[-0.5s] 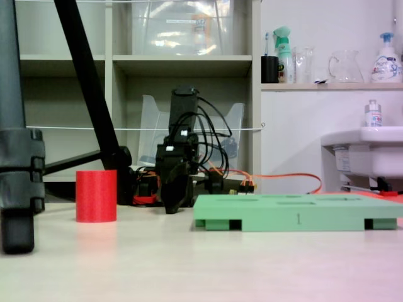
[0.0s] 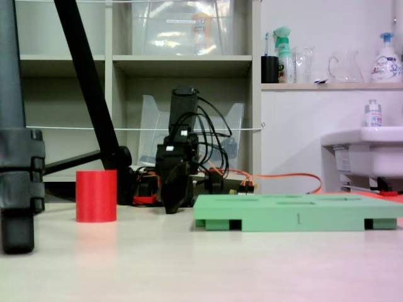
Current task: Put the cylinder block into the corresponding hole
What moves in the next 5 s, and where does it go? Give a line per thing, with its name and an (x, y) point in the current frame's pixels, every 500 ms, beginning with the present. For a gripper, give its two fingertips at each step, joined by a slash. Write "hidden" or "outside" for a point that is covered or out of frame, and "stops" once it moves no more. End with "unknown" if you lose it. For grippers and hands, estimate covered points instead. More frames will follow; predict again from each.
red cylinder block: (96, 196) (96, 196) (96, 196) (96, 196) (96, 196) (99, 194) (107, 189) (187, 162) (232, 160) (237, 174) (241, 175)
black robot gripper: (169, 212)/(174, 212) (154, 193)/(158, 193) (139, 173)/(143, 175) (123, 176)/(140, 180) (102, 182)/(129, 184) (87, 182)/(117, 182) (84, 182)/(120, 181) (160, 158)/(207, 155) (207, 152)/(257, 150) (213, 169)/(263, 165) (215, 169)/(266, 165)

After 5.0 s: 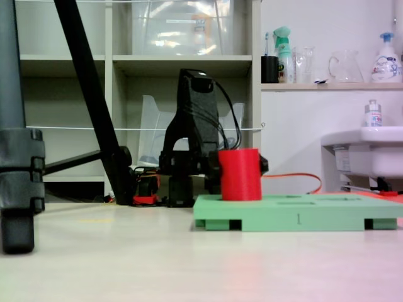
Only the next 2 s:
red cylinder block: (241, 175) (239, 181) (237, 188) (236, 194) (236, 194)
black robot gripper: (215, 169)/(266, 165) (192, 157)/(228, 155) (170, 145)/(191, 145) (148, 133)/(153, 135) (163, 196)/(168, 198)

